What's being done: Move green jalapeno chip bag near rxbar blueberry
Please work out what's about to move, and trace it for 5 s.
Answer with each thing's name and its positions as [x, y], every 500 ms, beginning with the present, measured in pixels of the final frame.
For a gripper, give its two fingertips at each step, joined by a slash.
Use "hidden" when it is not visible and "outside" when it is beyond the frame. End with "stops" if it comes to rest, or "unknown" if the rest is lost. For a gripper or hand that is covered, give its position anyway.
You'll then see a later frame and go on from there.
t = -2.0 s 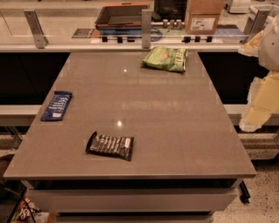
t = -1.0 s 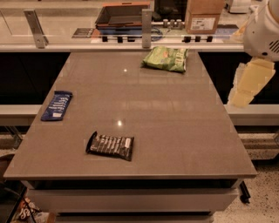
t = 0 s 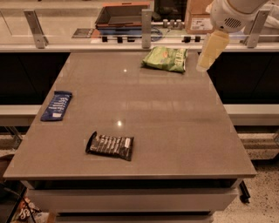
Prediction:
robot gripper with yellow fingers: [201, 69]/[206, 10] [198, 69]/[204, 11] [192, 68]/[197, 16] [187, 65]/[193, 19] [182, 62]/[189, 22] [178, 66]/[186, 27] [174, 69]/[183, 32] [173, 73]/[181, 37] [171, 76]/[180, 42] [170, 74]/[177, 48] [172, 66]/[174, 57]

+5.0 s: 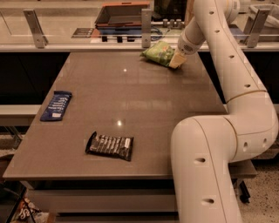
green jalapeno chip bag: [163, 55] [162, 52] [162, 52] [160, 52] [161, 46] [159, 42] [153, 46] [138, 61] [123, 76] [108, 82] [97, 86]
robot gripper with yellow fingers: [172, 66]/[174, 57] [172, 62]/[174, 57] [173, 62]/[174, 57] [171, 59]/[172, 53] [173, 51]/[173, 45] [173, 47]/[173, 40] [170, 51]/[170, 43] [157, 66]/[157, 56] [142, 79]/[142, 68] [129, 84]/[128, 73] [119, 86]/[117, 75]

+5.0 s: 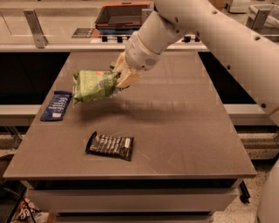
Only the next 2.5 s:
green jalapeno chip bag: [97, 86] [89, 92] [89, 96] [90, 99] stops
robot gripper with yellow fingers: [119, 86]/[117, 75] [111, 91]/[110, 80] [110, 95]/[109, 84] [110, 97]/[108, 86] [110, 98]/[108, 87] [119, 111]/[100, 76]

